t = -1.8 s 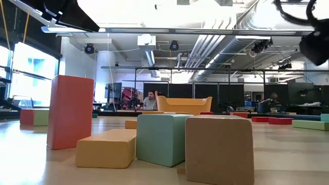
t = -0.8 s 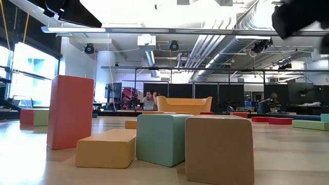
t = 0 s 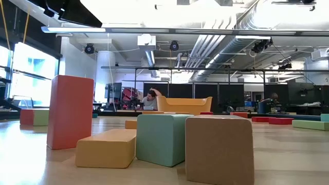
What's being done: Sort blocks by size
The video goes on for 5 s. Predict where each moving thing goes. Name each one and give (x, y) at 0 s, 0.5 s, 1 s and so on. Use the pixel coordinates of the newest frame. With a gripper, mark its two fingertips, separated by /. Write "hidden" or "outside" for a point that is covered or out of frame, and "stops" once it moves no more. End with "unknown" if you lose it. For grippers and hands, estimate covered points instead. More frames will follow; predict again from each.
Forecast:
small teal cube: (327, 119) (327, 119) (327, 119) (327, 119) (328, 116) (287, 98) (207, 77) hidden hidden hidden hidden
robot's left gripper: (97, 24)/(101, 24) (97, 24)/(101, 25) (98, 26)/(102, 26) (98, 26)/(102, 27) (98, 27)/(102, 27) (99, 27)/(103, 27) (100, 28)/(104, 29) (103, 34)/(108, 34) (104, 40)/(109, 40) (100, 48)/(105, 48) (73, 64)/(79, 67)
robot's right gripper: outside (305, 94)/(298, 91) (316, 102)/(318, 98) outside outside (308, 101)/(313, 101) (203, 73)/(208, 76) (188, 93)/(193, 94) (185, 97)/(191, 97) (165, 68)/(169, 69) (144, 70)/(150, 72)

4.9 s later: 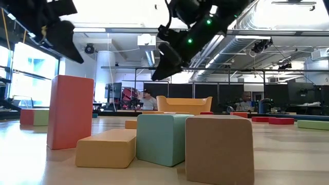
robot's left gripper: (77, 60)/(82, 62) (73, 92)/(78, 93) (71, 88)/(65, 86) (60, 104)/(58, 103) (61, 124)/(58, 126) (39, 57)/(30, 51) outside outside (47, 56)/(45, 49) (46, 70)/(53, 72) (31, 98)/(37, 99)
robot's right gripper: (151, 77)/(157, 78) (145, 36)/(149, 40) (147, 35)/(151, 38) (147, 33)/(150, 35) (150, 39)/(153, 41) (150, 37)/(153, 41) (144, 22)/(147, 27) (145, 25)/(148, 30) (148, 26)/(151, 30) (172, 17)/(175, 19) (170, 13)/(173, 16)

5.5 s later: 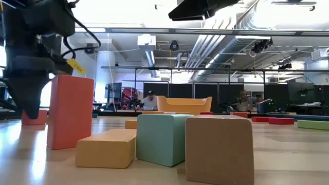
coral red cube: (34, 117) (84, 81) (133, 45) (142, 53) (162, 73) (163, 86) (158, 97) hidden hidden hidden hidden
orange plastic bin: (184, 106) (184, 106) (184, 106) (184, 106) (184, 106) (178, 106) (171, 106) (169, 106) stops
robot's left gripper: (28, 120)/(31, 119) (59, 117)/(59, 116) (138, 55)/(137, 51) (142, 62)/(143, 60) (160, 77)/(161, 77) (161, 98)/(161, 99) (150, 101)/(151, 102) (157, 98)/(160, 97) (170, 75)/(171, 71) (153, 78)/(153, 75) (142, 85)/(143, 83)
robot's right gripper: (169, 15)/(172, 18) (170, 17)/(171, 22) (180, 27)/(177, 29) (177, 52)/(180, 54) (188, 73)/(192, 73) (193, 82)/(197, 81) (193, 82)/(197, 81) (192, 84)/(196, 84) (190, 96)/(192, 98) (185, 109)/(187, 109) (187, 106)/(188, 106)

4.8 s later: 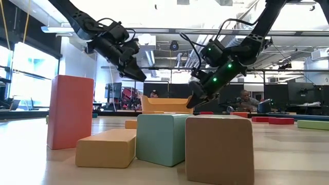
dark red block: (207, 115) (207, 115) (207, 115) (207, 115) (207, 115) (207, 115) (207, 115) (207, 115) (205, 115) (201, 115) (200, 115)
robot's left gripper: (144, 81)/(145, 79) (142, 83)/(143, 81) (137, 78)/(138, 76) (98, 90)/(101, 90) (100, 92)/(103, 89) (115, 58)/(115, 53) (115, 59)/(115, 54) (115, 66)/(114, 62) (117, 68)/(117, 63) (117, 67)/(116, 62) (117, 65)/(117, 60)
robot's right gripper: (187, 106)/(188, 106) (187, 100)/(188, 100) (194, 94)/(195, 94) (190, 85)/(191, 85) (187, 44)/(188, 45) (230, 81)/(231, 84) (221, 102)/(217, 101) (232, 118)/(229, 115) (215, 110)/(219, 110) (218, 122)/(216, 122) (264, 108)/(237, 109)

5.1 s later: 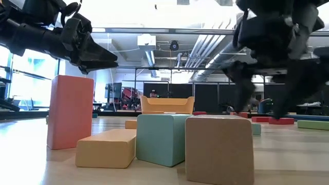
flat teal block: (243, 128) (248, 126) (243, 111) (244, 100) (251, 118) (249, 127) (249, 127) (290, 64) hidden hidden hidden
robot's left gripper: (118, 64)/(117, 59) (118, 64)/(118, 59) (118, 64)/(118, 59) (118, 63)/(118, 59) (118, 62)/(118, 58) (119, 58)/(119, 54) (119, 59)/(119, 55) (121, 51)/(120, 48) (121, 45)/(121, 41) stops
robot's right gripper: (270, 118)/(235, 112) (263, 144)/(228, 140) (239, 146)/(230, 144) (221, 89)/(218, 88) (227, 129)/(222, 128) (247, 131)/(238, 127) (244, 139)/(241, 137) (308, 66)/(300, 71) outside outside outside

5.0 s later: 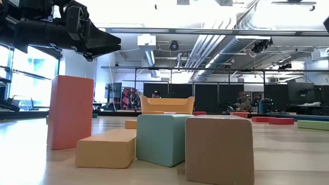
robot's left gripper: (121, 47)/(121, 42) (125, 37)/(125, 32) (127, 33)/(128, 28) (130, 54)/(130, 51) (144, 69)/(145, 69) (123, 101)/(113, 102) (99, 101)/(94, 99) (120, 60)/(112, 55) (90, 18)/outside (69, 96)/(37, 70) (105, 97)/(78, 82)
robot's right gripper: outside (308, 70)/(303, 74) (234, 36)/(228, 44) (244, 95)/(238, 97) (215, 92)/(210, 92) (207, 91)/(204, 92) (187, 85)/(188, 87) (183, 93)/(184, 94) (178, 85)/(179, 85) (177, 85)/(176, 86) (180, 88)/(178, 89)

